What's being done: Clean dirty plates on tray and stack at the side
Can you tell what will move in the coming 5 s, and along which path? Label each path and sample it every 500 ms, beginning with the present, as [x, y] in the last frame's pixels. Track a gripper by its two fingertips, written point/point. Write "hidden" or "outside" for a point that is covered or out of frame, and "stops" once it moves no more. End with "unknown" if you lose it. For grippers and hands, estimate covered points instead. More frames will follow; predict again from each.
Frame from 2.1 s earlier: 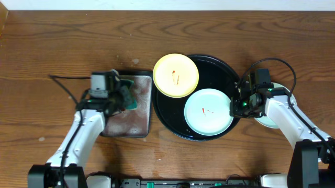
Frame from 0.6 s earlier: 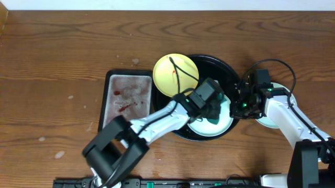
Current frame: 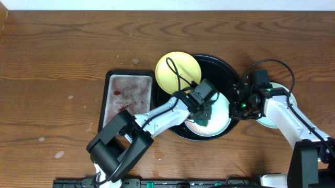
pale green plate: [207, 113] [206, 112] [205, 112] [204, 112] [204, 112] [204, 112] [204, 112] [204, 112] [204, 111] [215, 97] [228, 90]
green and yellow sponge: [205, 111] [205, 108] [204, 105] [200, 105] [195, 105] [194, 105] [206, 109] [191, 107] [167, 95] [128, 86] [122, 91]
robot's left gripper: [201, 112]/[203, 112] [202, 98]/[204, 98] [202, 106]/[203, 106] [202, 107]/[203, 107] [197, 110]/[199, 110] [196, 99]/[198, 99] [204, 108]/[206, 109] [190, 108]/[191, 108] [171, 95]/[173, 95] [127, 87]/[130, 87] [120, 92]/[123, 92]
robot's right gripper: [230, 113]/[230, 113] [230, 113]/[230, 113] [230, 113]/[231, 113] [226, 110]/[231, 110] [225, 111]/[225, 111] [225, 111]/[225, 111] [225, 111]/[225, 111] [225, 111]/[225, 111] [225, 111]/[225, 111] [239, 94]/[239, 94] [253, 89]/[253, 89]

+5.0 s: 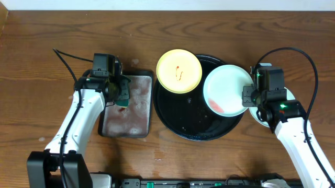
pale green plate: [228, 90] [228, 92] [220, 88] [215, 86] stops
green and yellow sponge: [122, 91] [124, 95] [126, 100] [126, 101] [125, 103] [124, 104] [125, 103] [125, 102] [126, 102] [128, 102] [129, 102]
robot's left gripper: [120, 92]/[123, 92] [122, 96]/[125, 95] [118, 99]/[132, 99] [117, 107]/[133, 106] [124, 109]/[125, 109] [116, 105]/[132, 103] [113, 96]/[130, 94] [121, 95]/[123, 95] [118, 93]/[128, 92] [119, 102]/[133, 100] [124, 103]/[135, 102]
robot's right gripper: [253, 89]/[253, 89] [250, 88]/[250, 88] [239, 78]/[239, 78] [232, 76]/[232, 76] stops

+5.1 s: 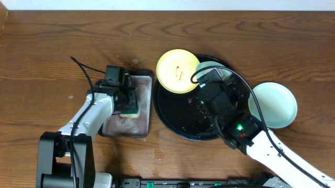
pale green plate: [216, 86] [216, 86] [216, 85] [219, 80] [233, 82] [249, 88] [261, 96] [272, 104] stops
robot's right gripper: [233, 75]/[233, 75] [233, 75]/[233, 75] [233, 75]/[233, 75] [237, 71]/[237, 71] [252, 80]/[252, 80] [285, 102]/[285, 102] [294, 120]/[294, 121] [275, 93]/[286, 104] [243, 84]/[258, 88] [208, 68]/[222, 63] [195, 69]/[205, 67]

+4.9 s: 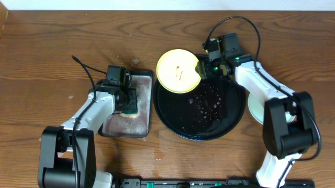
yellow plate: [179, 71] [180, 73] [183, 78] [196, 94] [198, 102] stops
green and yellow sponge: [130, 102] [130, 102] [130, 102] [129, 102] [128, 97] [127, 86] [128, 83] [129, 80] [131, 76] [130, 70] [127, 66]
robot's left gripper: [129, 103]/[130, 103] [129, 103]/[130, 103] [129, 103]/[130, 103] [129, 103]/[130, 103] [126, 95]/[127, 95] [124, 85]/[125, 85] [124, 85]/[125, 85] [125, 79]/[126, 79] [129, 78]/[129, 77] [128, 72]/[129, 71] [126, 68]/[126, 67]
robot's right gripper: [196, 69]/[208, 66] [198, 70]/[200, 69] [204, 72]/[204, 72] [220, 94]/[220, 94] [220, 102]/[220, 102] stops

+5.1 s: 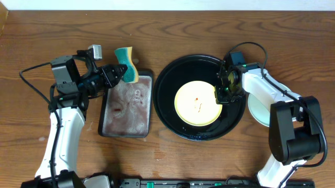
green and yellow sponge: [127, 65] [126, 65] [128, 66] [134, 74] [143, 81] [163, 88] [184, 94] [200, 100] [198, 99] [197, 99] [195, 98]
robot's left gripper: [124, 67]/[125, 66] [124, 66]/[124, 66] [126, 69]/[127, 69] [129, 95]/[130, 95] [146, 82]/[147, 82] [189, 93]/[190, 93] [201, 100]/[202, 99] [191, 100]/[192, 100] [189, 95]/[190, 95] [199, 102]/[200, 102] [186, 97]/[187, 97]

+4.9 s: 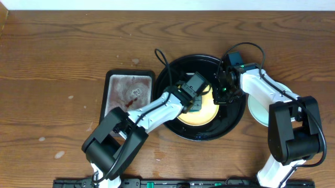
green and yellow sponge: [196, 99] [194, 95] [200, 100] [195, 98] [193, 100] [193, 100] [192, 100] [192, 99] [194, 94] [185, 96] [166, 94]
robot's left gripper: [188, 99]/[189, 99] [191, 92]/[193, 92] [198, 101]/[199, 101] [186, 97]/[187, 98] [190, 100]/[191, 100] [197, 97]/[198, 97] [186, 94]/[187, 94] [194, 103]/[195, 103] [193, 94]/[194, 94] [181, 97]/[182, 97] [163, 92]/[164, 93]

